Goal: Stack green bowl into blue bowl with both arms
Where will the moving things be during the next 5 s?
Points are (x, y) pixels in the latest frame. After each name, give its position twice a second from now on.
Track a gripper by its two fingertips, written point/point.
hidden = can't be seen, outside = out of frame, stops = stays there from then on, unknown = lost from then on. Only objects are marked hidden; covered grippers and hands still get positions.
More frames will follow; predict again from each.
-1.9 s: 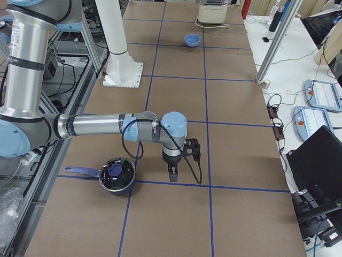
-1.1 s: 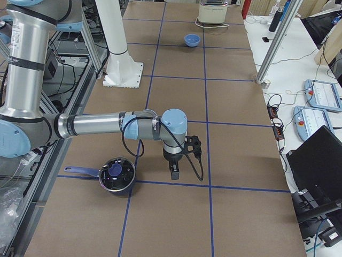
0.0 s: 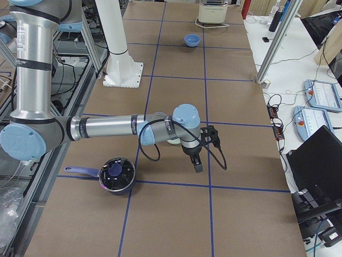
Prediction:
blue bowl: (192, 40) (192, 40) (192, 40) (192, 40) (192, 40) (194, 40) (191, 53) (186, 68) (184, 73) stops
robot's left gripper: outside (198, 10)/(195, 14) (194, 25)/(192, 29) (193, 32)/(191, 35) (194, 37)/(193, 38) (195, 36)/(195, 36) (190, 52)/(190, 52) (187, 66)/(187, 66) (185, 68)/(185, 69) (186, 67)/(185, 68) (191, 45)/(188, 51)
robot's right gripper: (192, 152)/(198, 170) (197, 139)/(200, 156) (197, 138)/(200, 154) (197, 139)/(200, 154) (197, 139)/(200, 154) (197, 139)/(200, 154) (197, 139)/(200, 154) (197, 139)/(200, 154) (197, 138)/(200, 154) (197, 138)/(200, 154) (195, 134)/(198, 150)

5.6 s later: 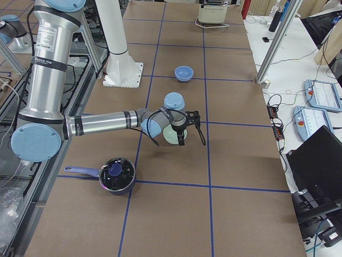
green bowl: (175, 134) (175, 134) (175, 134) (176, 132) (177, 129) (187, 97) (189, 77) (185, 64) (185, 66) (185, 69) (184, 71)
robot's left gripper: (205, 4)/(201, 10) outside outside outside outside outside outside stops
robot's right gripper: (181, 129)/(183, 143) (173, 132)/(174, 146) (173, 138)/(174, 146) (176, 141)/(177, 143) (179, 136)/(179, 137) (189, 109)/(189, 110) (187, 79)/(187, 79) (184, 70)/(184, 70) (184, 74)/(183, 74) (183, 76)/(183, 77) (183, 77)/(183, 77)

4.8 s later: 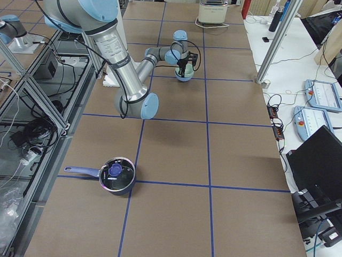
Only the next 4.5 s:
robot's right gripper: (183, 77)/(183, 77) (182, 77)/(182, 78) (189, 71)/(186, 79) (208, 81)/(207, 91) (214, 113)/(215, 126) (192, 159)/(193, 176) (176, 176)/(173, 195) stops

